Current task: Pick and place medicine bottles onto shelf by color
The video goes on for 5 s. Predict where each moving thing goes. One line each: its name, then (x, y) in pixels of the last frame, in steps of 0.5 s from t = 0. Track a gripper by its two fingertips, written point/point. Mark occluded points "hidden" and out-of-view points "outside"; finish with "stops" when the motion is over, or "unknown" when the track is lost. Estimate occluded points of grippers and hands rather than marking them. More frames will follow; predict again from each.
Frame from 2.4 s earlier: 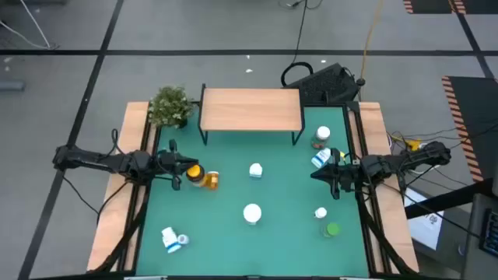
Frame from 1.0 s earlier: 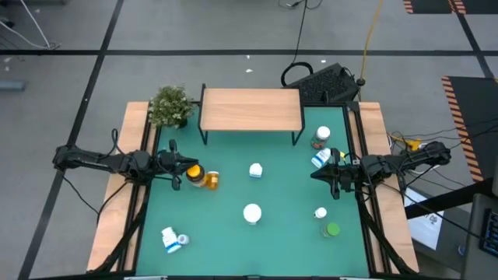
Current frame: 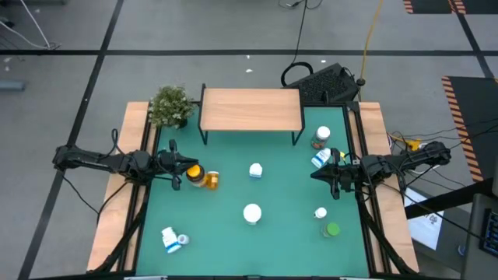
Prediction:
brown bottle with yellow cap: (197, 176) (197, 176) (197, 176) (197, 176) (197, 176) (197, 176) (197, 176) (197, 176) (197, 176) (198, 176) (200, 164)
robot's left gripper: (199, 162)/(199, 163) (199, 162)/(199, 163) (199, 162)/(199, 163) (199, 162)/(199, 163) (199, 161)/(199, 163) (196, 155)/(196, 157) (194, 154)/(194, 162) (204, 154)/(206, 169) (193, 158)/(199, 174) (195, 163)/(201, 176) (199, 155)/(202, 166)
robot's right gripper: (310, 178)/(310, 177) (310, 178)/(310, 177) (310, 177)/(310, 176) (310, 177)/(310, 176) (317, 173)/(317, 173) (320, 153)/(320, 152) (313, 155)/(314, 149) (308, 160)/(311, 150) stops

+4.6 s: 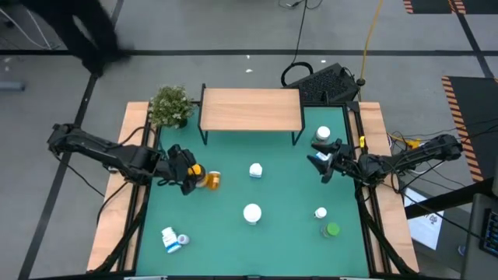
brown bottle with yellow cap: (198, 176) (200, 161) (218, 113) (216, 89) stops
small orange pill bottle: (214, 180) (216, 180) (209, 180) (204, 180) (207, 180) stops
robot's left gripper: (197, 164)/(201, 175) (201, 147)/(204, 159) (220, 99)/(223, 112) (216, 78)/(219, 89) (216, 74)/(219, 84) (216, 70)/(220, 83) (202, 64)/(211, 80) (212, 126)/(217, 141) (244, 177)/(242, 194) (257, 199)/(254, 217) (261, 205)/(262, 223)

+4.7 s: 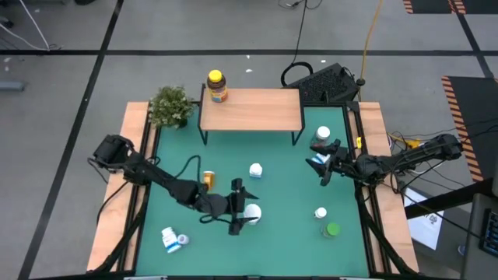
white bottle with purple label: (252, 214) (251, 212) (252, 211) (253, 209) (254, 209) (254, 209) (266, 208) (269, 205) (272, 199) (277, 181) (281, 167)
robot's left gripper: (259, 199)/(259, 218) (258, 205)/(260, 223) (254, 200)/(257, 217) (256, 199)/(260, 216) (257, 198)/(259, 215) (257, 201)/(258, 214) (267, 199)/(263, 214) (272, 193)/(267, 207) (273, 192)/(266, 206) (274, 173)/(271, 195) (274, 158)/(279, 176)
robot's right gripper: (305, 161)/(309, 150) (304, 163)/(308, 153) (304, 162)/(308, 151) (304, 162)/(307, 152) (304, 163)/(307, 152) (304, 174)/(304, 162) (297, 197)/(293, 183) (278, 212)/(270, 191) (274, 216)/(266, 200) (267, 194)/(268, 179) (278, 166)/(287, 155)

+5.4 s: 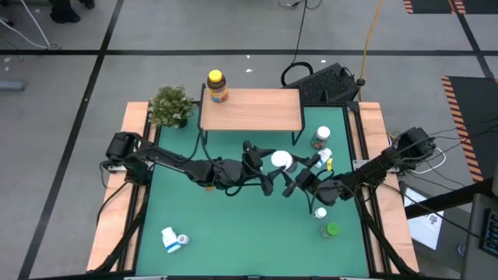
white bottle with purple label: (284, 161) (284, 160) (276, 159) (251, 146) (221, 119) (219, 110) (217, 105) stops
robot's left gripper: (278, 150)/(286, 166) (278, 151)/(285, 163) (272, 149)/(279, 162) (248, 134)/(251, 150) (222, 106)/(225, 121) (216, 94)/(219, 107) (216, 91)/(220, 104) (209, 84)/(216, 100) (202, 108)/(212, 120) (202, 107)/(215, 116) (195, 101)/(209, 108)
robot's right gripper: (278, 165)/(288, 154) (278, 164)/(288, 153) (281, 173)/(293, 155) (291, 179)/(300, 158) (289, 180)/(296, 159) stops

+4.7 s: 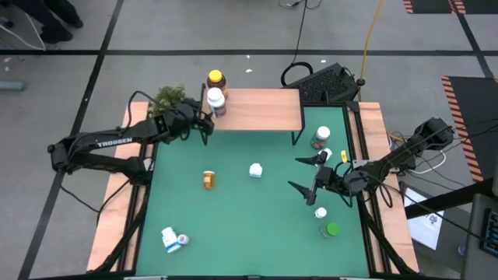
clear bottle with white cap and teal label: (321, 138) (321, 138) (321, 138) (321, 138) (321, 138) (319, 138) (318, 135) (318, 131) (313, 132) (293, 144) (269, 161)
robot's left gripper: (199, 104)/(213, 112) (195, 101)/(209, 108) (207, 110)/(217, 122) (234, 133)/(240, 150) (237, 129)/(243, 149) (237, 132)/(242, 151) (237, 133)/(242, 152) (237, 135)/(242, 154) (238, 138)/(242, 156) (244, 139)/(248, 158) (262, 151)/(262, 171)
robot's right gripper: (288, 181)/(295, 160) (288, 181)/(295, 160) (291, 177)/(299, 156) (313, 144)/(327, 129) (315, 141)/(329, 128) (315, 140)/(328, 131) (311, 144)/(322, 136) (311, 139)/(319, 131) (309, 135)/(317, 125) (288, 158)/(294, 144) (266, 173)/(270, 159)

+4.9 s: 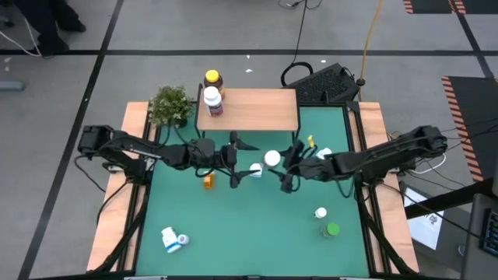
clear bottle with white cap and teal label: (271, 160) (264, 166) (262, 167) (254, 155) (228, 131) (219, 122) (216, 119) (212, 116) stops
robot's left gripper: (260, 149)/(260, 170) (267, 157)/(266, 177) (266, 157)/(266, 170) (260, 149)/(260, 162) (229, 118)/(233, 131) (215, 107)/(221, 118) (213, 104)/(219, 115) (212, 103)/(219, 116) (204, 97)/(213, 110) (193, 104)/(202, 117) (207, 126)/(215, 140)
robot's right gripper: (269, 169)/(273, 155) (262, 178)/(265, 164) (262, 177)/(265, 163) (266, 175)/(270, 156) (280, 171)/(284, 152) (279, 171)/(284, 152) (279, 171)/(284, 152) (279, 171)/(284, 152) (279, 171)/(284, 152) (280, 171)/(285, 152) (300, 158)/(310, 144)

